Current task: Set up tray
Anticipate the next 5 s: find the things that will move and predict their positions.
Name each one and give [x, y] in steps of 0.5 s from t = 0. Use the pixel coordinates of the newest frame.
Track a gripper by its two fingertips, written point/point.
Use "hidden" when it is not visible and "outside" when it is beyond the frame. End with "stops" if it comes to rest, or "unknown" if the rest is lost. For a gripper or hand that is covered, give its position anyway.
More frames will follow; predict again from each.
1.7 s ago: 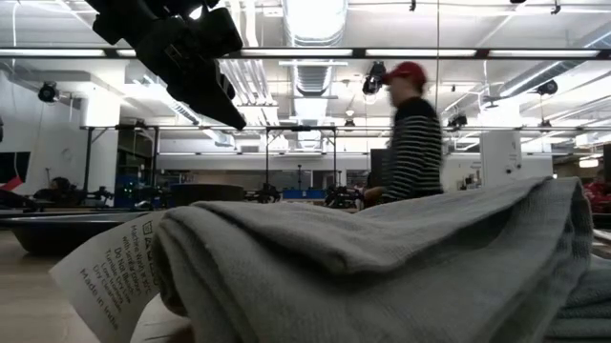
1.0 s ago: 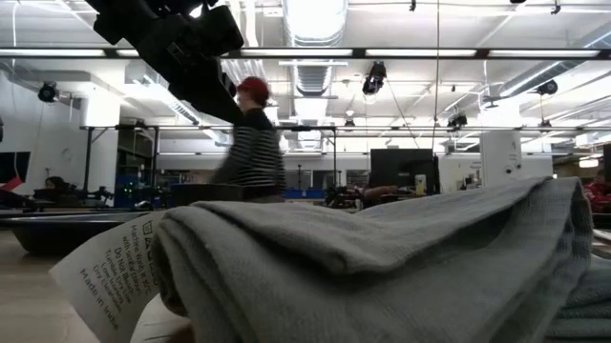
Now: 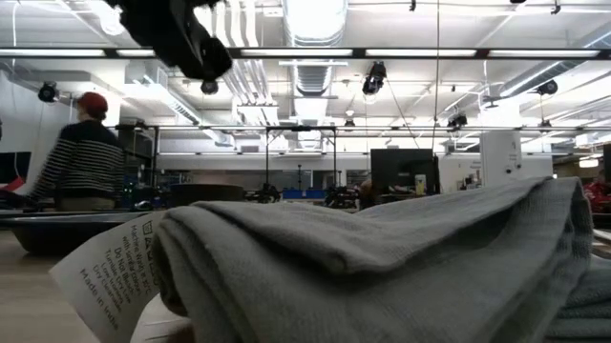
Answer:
robot's left gripper: [193, 62]/[193, 62] outside outside outside outside outside outside outside outside outside [115, 92]/[115, 92]

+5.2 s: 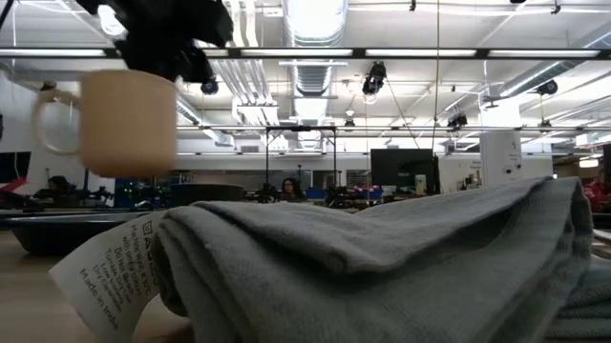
beige mug: [120, 123] [177, 155] [187, 174] [185, 191] stops
robot's left gripper: [158, 112]/[158, 112] [198, 142]/[198, 142] [192, 173]/[192, 173] [192, 179]/[192, 179] [193, 178]/[193, 178] [190, 176]/[188, 176] [211, 139]/[212, 137] [250, 68]/[245, 56] outside outside outside

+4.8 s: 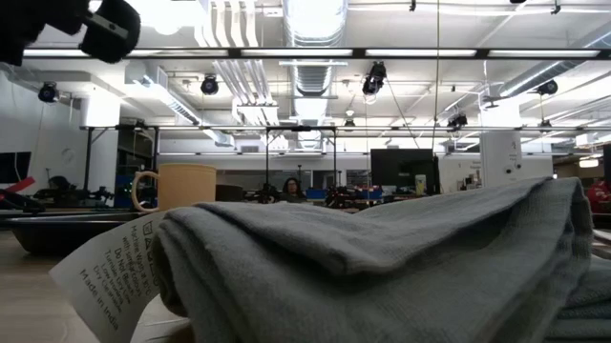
robot's right gripper: outside outside outside outside outside outside outside outside outside [455, 66]/[455, 67] [459, 119]/[458, 119]

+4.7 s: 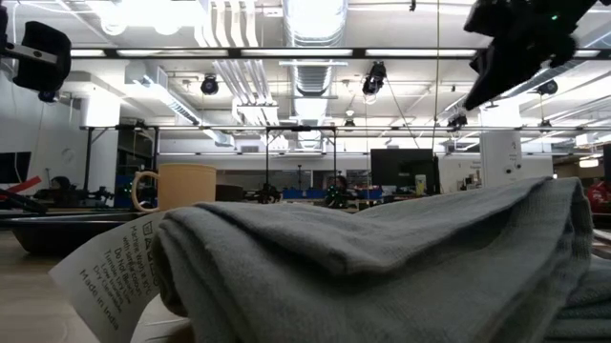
robot's right gripper: [463, 109]/[463, 109] [458, 131]/[457, 131] [466, 155]/[466, 155] [474, 175]/[474, 175] [484, 194]/[485, 193] [479, 195]/[482, 191] [474, 199]/[477, 190] [470, 207]/[473, 199] [480, 218]/[483, 210] [481, 225]/[484, 219] [487, 223]/[487, 223]

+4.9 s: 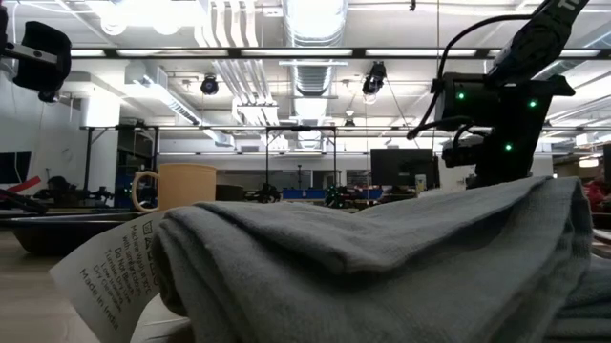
white plate: [470, 206] hidden hidden [415, 160] [385, 161] [330, 192] [232, 202] [193, 202] stops
robot's right gripper: [487, 224]/[488, 223] [460, 203]/[460, 203] [429, 171]/[429, 171] [413, 162]/[413, 162] [407, 159]/[407, 159] [380, 196]/[380, 196] [316, 204]/[316, 204] [291, 205]/[290, 205] [286, 203]/[286, 203] [284, 202]/[284, 202] [281, 200]/[273, 195]

